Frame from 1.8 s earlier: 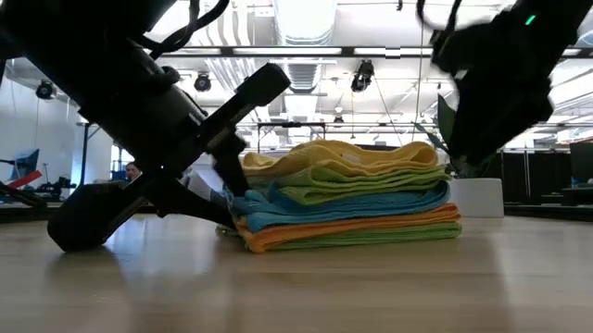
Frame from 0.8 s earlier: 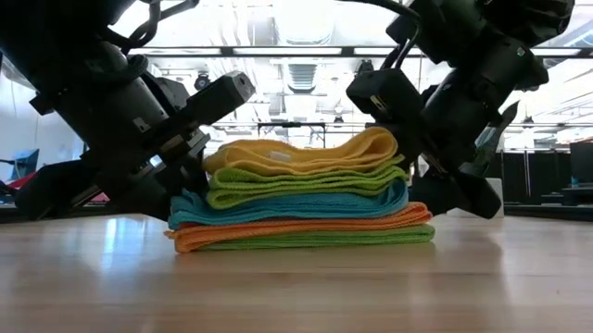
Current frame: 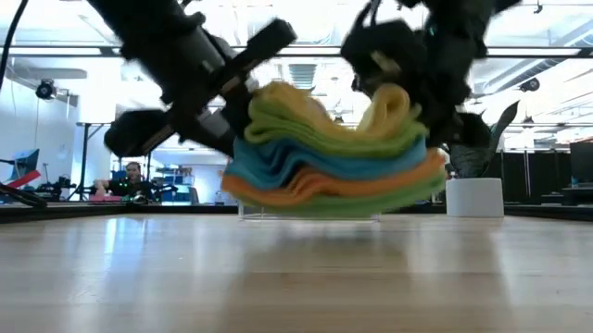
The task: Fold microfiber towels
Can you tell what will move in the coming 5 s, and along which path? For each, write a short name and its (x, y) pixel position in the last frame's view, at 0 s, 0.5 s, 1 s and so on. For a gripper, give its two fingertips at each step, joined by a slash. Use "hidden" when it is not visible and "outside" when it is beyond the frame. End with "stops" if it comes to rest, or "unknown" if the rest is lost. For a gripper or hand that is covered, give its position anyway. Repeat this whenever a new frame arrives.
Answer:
stack of folded colorful towels: (334, 161) (315, 98) (308, 116) (310, 153) (306, 178) (305, 181) (305, 183) (302, 193) stops
robot's left gripper: (261, 166)/(263, 164) (269, 101)/(271, 100) (267, 115)/(268, 114) (278, 151)/(279, 150) (268, 175)/(269, 174) (258, 178)/(259, 178) (258, 177)/(264, 176) (242, 158)/(253, 153) (270, 147)/(281, 142) (272, 176)/(282, 173) (289, 151)/(299, 146)
robot's right gripper: (391, 185)/(392, 185) (358, 109)/(360, 110) (341, 120)/(342, 121) (345, 157)/(346, 157) (340, 190)/(341, 190) (345, 185)/(347, 186) (343, 186)/(353, 188) (358, 156)/(371, 158) (325, 160)/(330, 161) (352, 189)/(352, 189) (339, 160)/(339, 160)

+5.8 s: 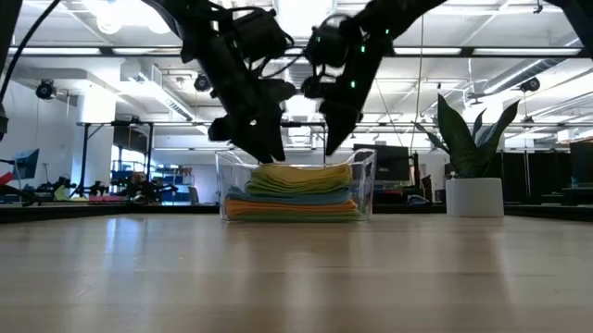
robot's left gripper: (269, 163)/(279, 159) (240, 101)/(246, 96) (188, 39)/(184, 25) (169, 32)/(163, 20) (148, 49)/(140, 38) (141, 33)/(129, 20) (143, 46)/(132, 34) (140, 53)/(128, 41) (141, 60)/(128, 48) (136, 77)/(134, 75) (142, 84)/(142, 84)
robot's right gripper: (327, 155)/(327, 155) (327, 160)/(327, 160) (333, 67)/(333, 67) (384, 18)/(384, 18) outside (494, 11)/(494, 11) (497, 17)/(497, 17) (490, 17)/(490, 17) (478, 56)/(478, 56) (471, 78)/(471, 78) (464, 91)/(464, 91)

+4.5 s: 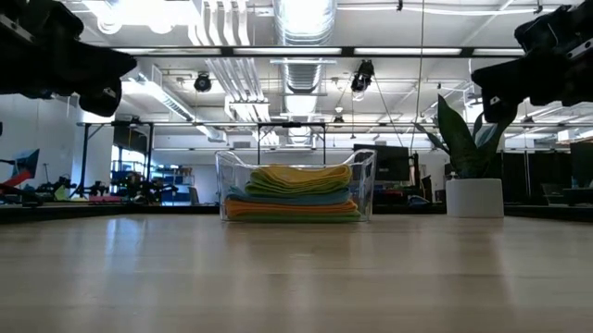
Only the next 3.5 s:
robot's left gripper: (136, 77)/(134, 75) (142, 84)/(142, 84) (143, 98)/(143, 98) stops
robot's right gripper: (471, 78)/(471, 78) (464, 91)/(464, 91) stops

